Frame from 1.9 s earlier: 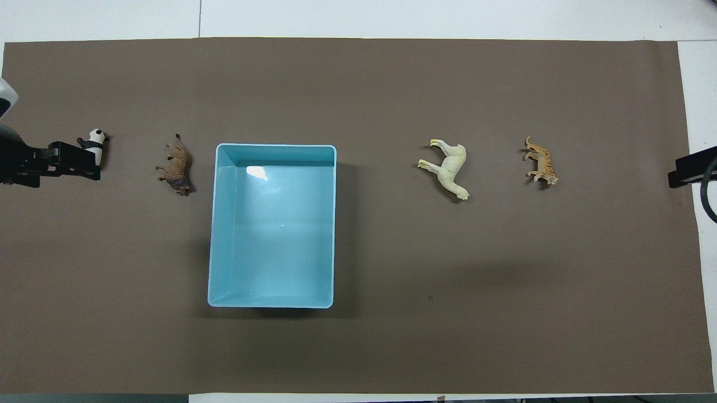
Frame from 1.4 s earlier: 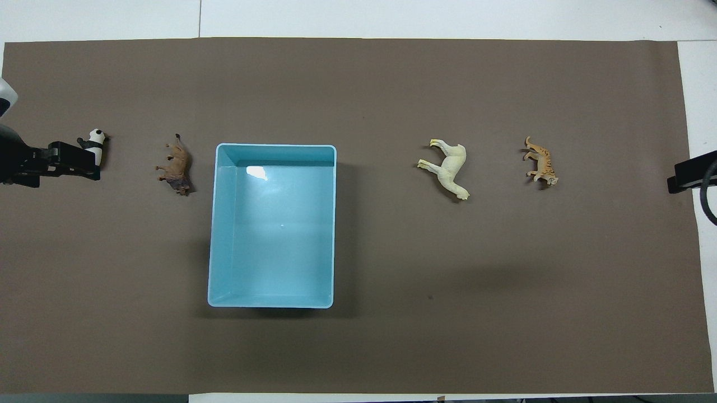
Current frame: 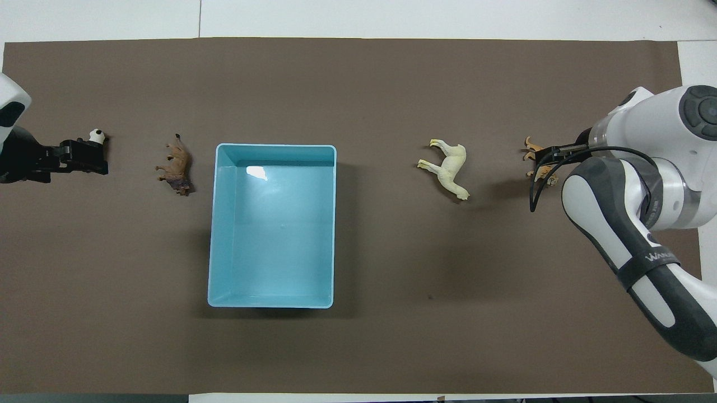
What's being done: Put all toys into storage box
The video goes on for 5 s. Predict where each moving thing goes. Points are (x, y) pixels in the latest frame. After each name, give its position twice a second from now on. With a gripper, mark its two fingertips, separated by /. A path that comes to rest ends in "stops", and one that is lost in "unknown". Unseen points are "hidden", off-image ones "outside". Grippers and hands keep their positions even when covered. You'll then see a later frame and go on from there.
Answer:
brown toy lion: (175, 167) (175, 167) (175, 167) (176, 167) (175, 163) (168, 149) (193, 153) (287, 217) (298, 233) (298, 233) hidden
orange striped toy tiger: (540, 162) (540, 162) (540, 162) (540, 162) (541, 160) (552, 148) (584, 134) (617, 141) (551, 155) (399, 199) hidden
robot's left gripper: (103, 167)/(48, 176) (133, 154)/(86, 161) (162, 161)/(122, 170) (187, 166)/(151, 180) (184, 177)/(166, 185) (167, 157)/(149, 165) (220, 151)/(201, 163) (293, 222)/(275, 231) (267, 198)/(224, 216) (126, 172)/(77, 176) (84, 140)/(37, 143)
robot's right gripper: (583, 156)/(540, 161) (567, 158)/(528, 163) (562, 160)/(524, 165) (554, 162)/(522, 168) (544, 162)/(531, 164) (554, 145)/(539, 148) (594, 130)/(576, 134) (627, 141)/(606, 146) (583, 148)/(562, 152) (397, 205)/(376, 204) (279, 212)/(261, 212)

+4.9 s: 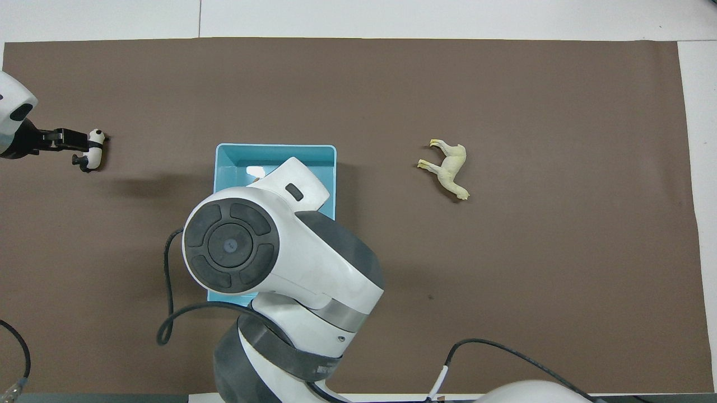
black and white toy panda: (91, 150) (91, 150) (91, 150) (91, 150) (94, 149) (153, 166) (240, 193) (269, 221) (268, 228) (268, 228) hidden
brown toy lion: hidden hidden hidden (298, 233) (298, 233) (298, 233) (298, 233) (306, 242) (307, 247) (307, 247) hidden
cream toy horse: (447, 168) (447, 168) (447, 168) hidden (447, 168) (447, 168) (447, 168) (444, 168) (419, 158) (381, 160) hidden
robot's left gripper: (82, 146)/(35, 149) (92, 126)/(49, 129) (102, 138)/(61, 141) (112, 149)/(73, 152) (106, 153)/(86, 154) (135, 140)/(113, 146) (244, 169)/(221, 181) (283, 207)/(253, 222) (250, 174)/(207, 197) (140, 171)/(86, 184) (115, 184)/(59, 194)
robot's right gripper: (281, 217)/(262, 216) (279, 207)/(258, 206) (329, 189)/(280, 185) (455, 134)/(408, 123) (476, 153)/(436, 142) (472, 159)/(434, 148) (470, 160)/(433, 149) (459, 159)/(440, 153) (447, 145)/(424, 139) (355, 166)/(327, 158) (268, 203)/(242, 198)

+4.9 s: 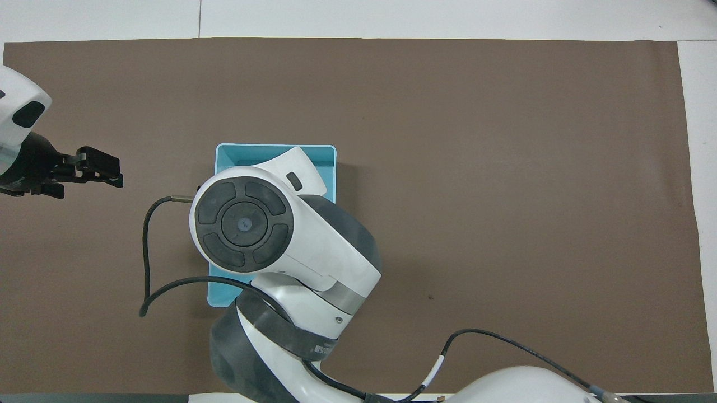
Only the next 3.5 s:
robot's right gripper: (266, 203)/(239, 198) (277, 205)/(241, 198) (327, 161)/(276, 147) (482, 87)/(428, 92) (602, 101)/(548, 108) (684, 117)/(626, 127) outside/(662, 175) outside/(671, 190)

